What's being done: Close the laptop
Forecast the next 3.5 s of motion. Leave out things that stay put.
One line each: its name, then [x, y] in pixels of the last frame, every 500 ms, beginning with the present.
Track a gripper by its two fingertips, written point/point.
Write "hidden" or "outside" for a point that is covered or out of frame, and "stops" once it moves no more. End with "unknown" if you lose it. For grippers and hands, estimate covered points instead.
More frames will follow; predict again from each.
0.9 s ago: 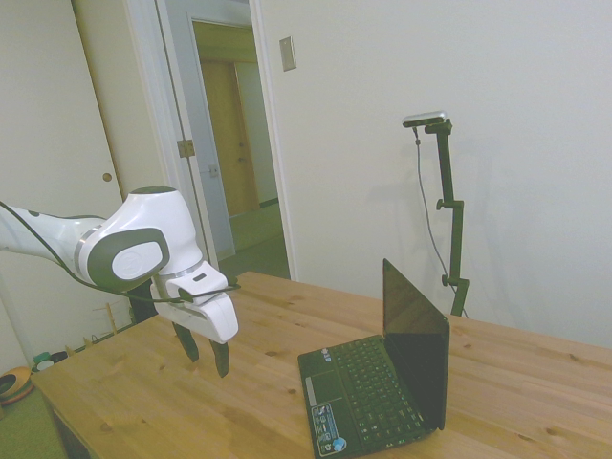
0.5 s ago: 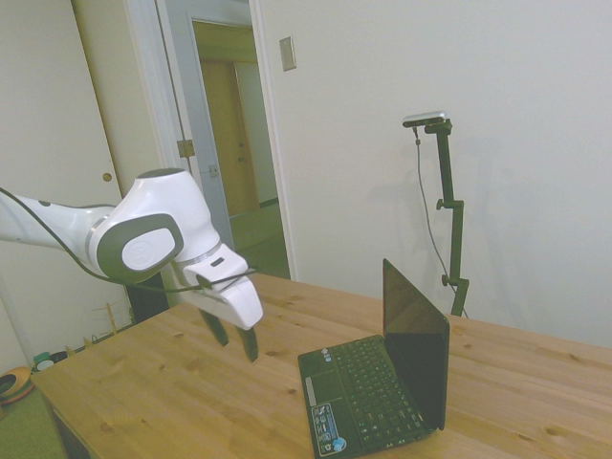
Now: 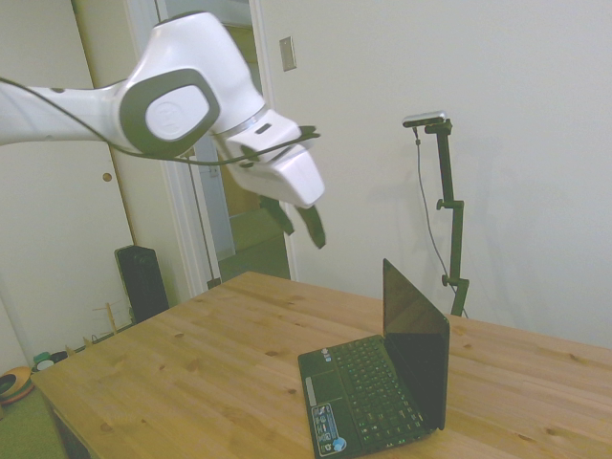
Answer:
black laptop: [378, 373] [378, 373] [378, 373] [378, 373] [378, 373] [375, 375] [367, 383] [358, 391]
gripper: [315, 247]/[287, 234] [405, 235]/[375, 220] [444, 254]/[417, 234] [439, 285]/[417, 262] [438, 287]/[423, 270] [425, 285]/[420, 280] [377, 289]/[377, 289] [338, 333]/[338, 333]

